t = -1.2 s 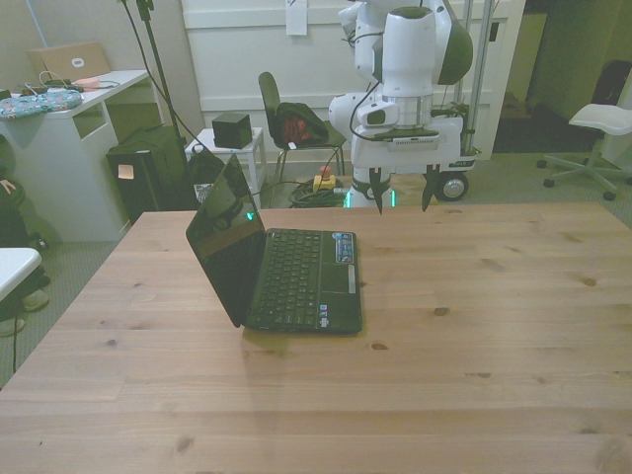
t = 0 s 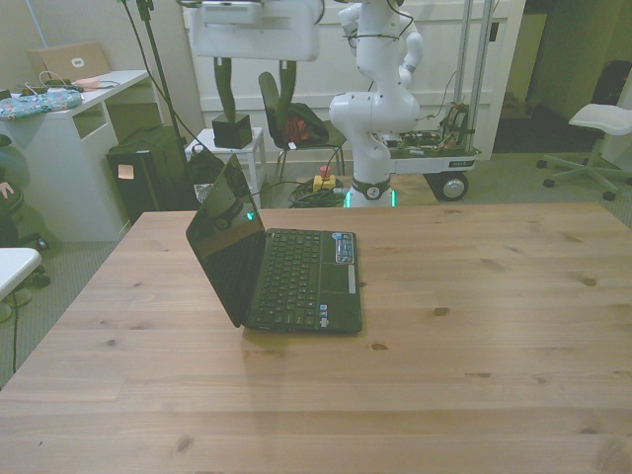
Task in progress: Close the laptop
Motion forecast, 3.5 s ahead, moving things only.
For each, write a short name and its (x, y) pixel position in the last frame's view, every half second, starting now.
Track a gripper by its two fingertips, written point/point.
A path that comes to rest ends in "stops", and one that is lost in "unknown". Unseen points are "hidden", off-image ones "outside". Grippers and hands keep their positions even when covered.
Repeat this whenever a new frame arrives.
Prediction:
black laptop: (275, 258) (275, 258) (275, 258) (275, 258) (275, 258) (277, 258) (288, 261) (300, 269)
gripper: (242, 122)/(287, 126) (172, 144)/(208, 150) (155, 178)/(186, 186) (155, 195)/(187, 203) (162, 199)/(189, 205) (193, 206)/(203, 207) (247, 206)/(248, 206) (316, 232)/(316, 232)

